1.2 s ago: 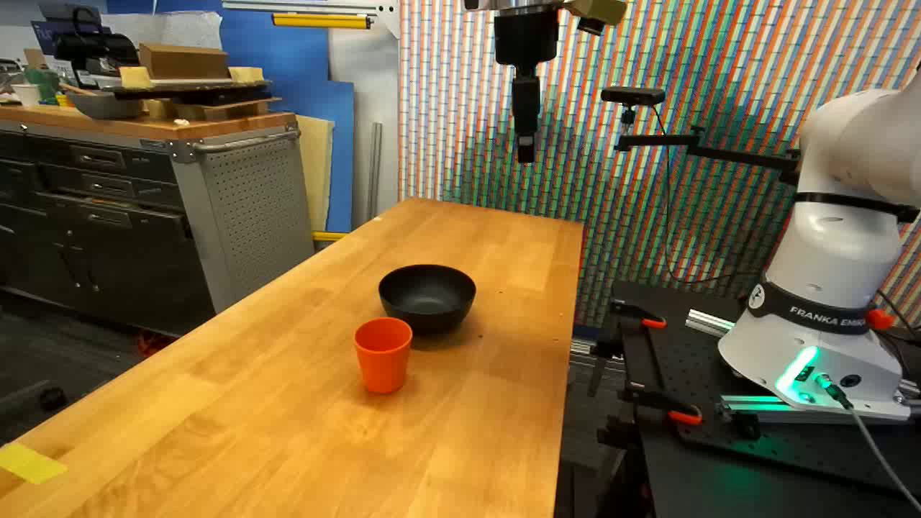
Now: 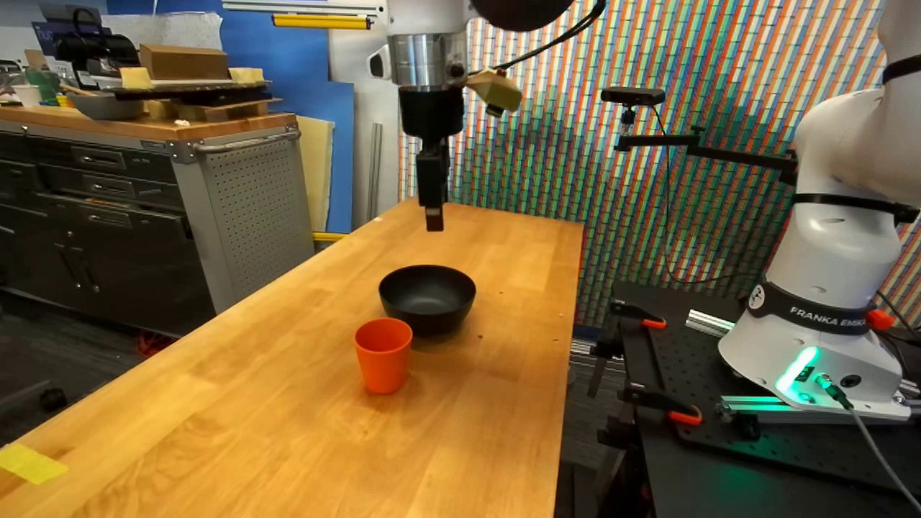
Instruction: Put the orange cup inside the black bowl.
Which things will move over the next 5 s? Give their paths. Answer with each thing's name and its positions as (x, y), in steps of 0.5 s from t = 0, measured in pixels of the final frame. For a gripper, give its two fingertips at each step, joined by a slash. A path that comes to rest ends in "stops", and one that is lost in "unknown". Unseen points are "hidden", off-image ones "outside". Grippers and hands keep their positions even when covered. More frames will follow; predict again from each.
orange cup: (383, 355) (383, 355) (383, 355) (381, 354) (370, 340) (366, 290) (391, 245) (423, 257) (421, 273) (420, 290) (427, 291)
robot gripper: (435, 230)/(442, 207) (385, 293)/(404, 262) (374, 338)/(394, 304) (385, 342)/(392, 322) (379, 323)/(382, 317) (376, 273)/(379, 268) (402, 230)/(404, 226) (433, 242)/(435, 238) (431, 257)/(435, 252) (429, 271)/(436, 267) (412, 255)/(433, 239)

